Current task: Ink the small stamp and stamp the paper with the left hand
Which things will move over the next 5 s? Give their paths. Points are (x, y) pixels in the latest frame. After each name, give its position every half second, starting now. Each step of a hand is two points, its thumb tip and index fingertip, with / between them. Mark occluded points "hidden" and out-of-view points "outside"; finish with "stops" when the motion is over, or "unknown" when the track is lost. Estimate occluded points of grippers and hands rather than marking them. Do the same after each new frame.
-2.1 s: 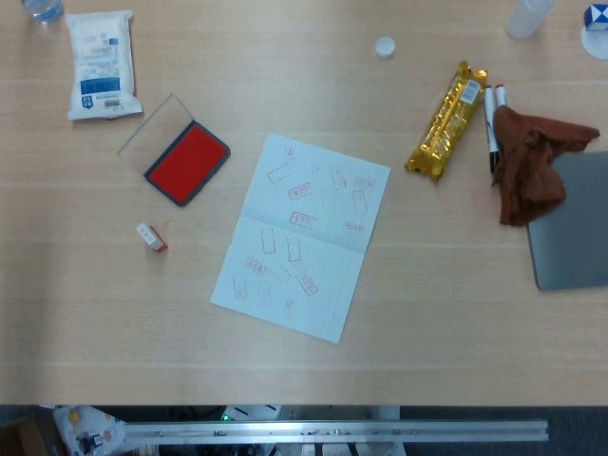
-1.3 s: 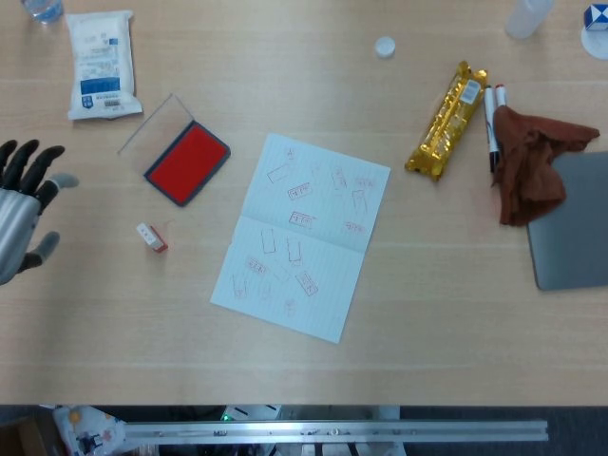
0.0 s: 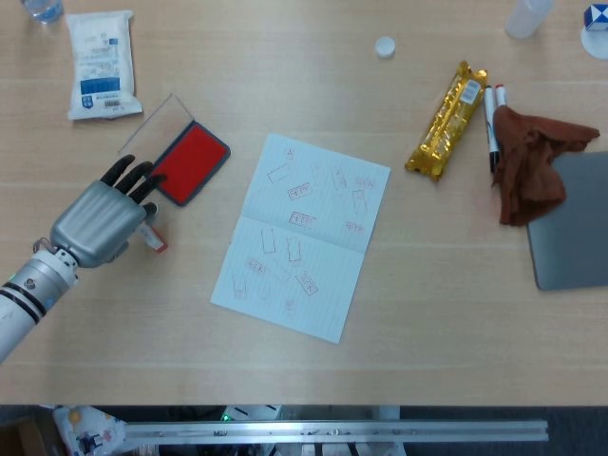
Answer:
small white and red stamp: (152, 237) (152, 237) (153, 240) (153, 241) (158, 238) (168, 231) (201, 196) (197, 173) (187, 163) (181, 164) (187, 166)
five-fingered robot hand: (128, 242)/(152, 215) (134, 243)/(153, 223) (142, 242)/(156, 230) (146, 242)/(158, 234) (151, 239)/(164, 233) (161, 232)/(174, 225) (193, 196)/(207, 188) (190, 173)/(204, 165) (179, 163)/(193, 157) (174, 164)/(188, 157) (179, 167)/(193, 159)

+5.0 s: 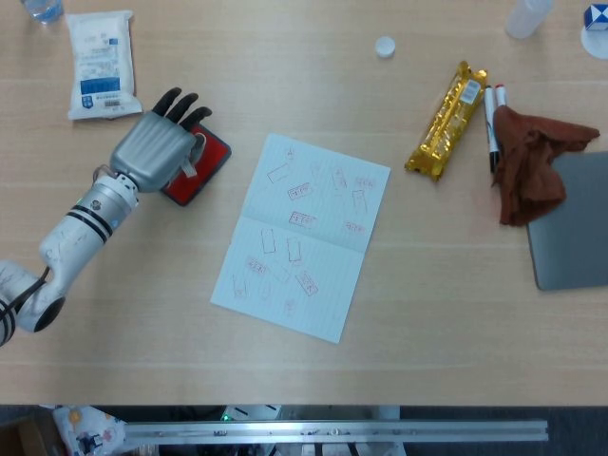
small white and red stamp: (187, 166) (232, 217) (269, 249) (302, 258) (313, 250) (312, 249) (312, 250) (314, 249) (316, 248) (317, 247) (313, 244)
five-fingered robot hand: (180, 167)/(194, 160) (225, 216)/(238, 210) (262, 248)/(276, 243) (295, 255)/(309, 251) (306, 247)/(321, 243) (305, 247)/(319, 245) (305, 249)/(318, 247) (308, 248)/(323, 246) (311, 247)/(326, 245) (312, 246)/(327, 243) (307, 241)/(323, 237)

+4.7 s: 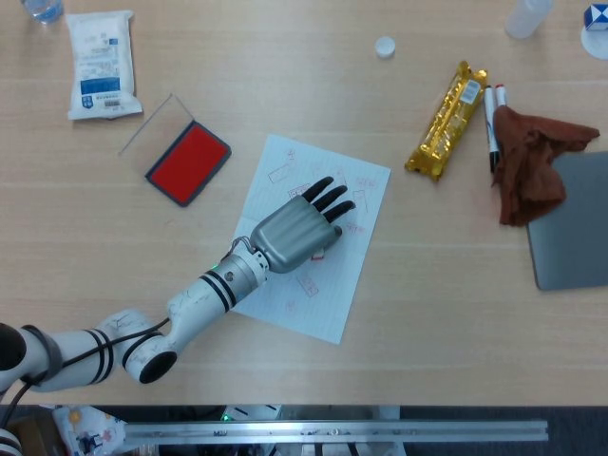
small white and red stamp: (317, 247) (311, 241) (259, 232) (212, 225) (194, 227) (187, 227) (186, 228) (190, 227) stops
five-fingered robot hand: (313, 245)/(328, 242) (304, 238)/(319, 234) (252, 231)/(267, 225) (206, 225)/(220, 218) (187, 227)/(200, 219) (181, 227)/(193, 218) (177, 230)/(191, 219) (180, 233)/(206, 200) (149, 216)/(176, 165) (101, 187)/(118, 128) outside

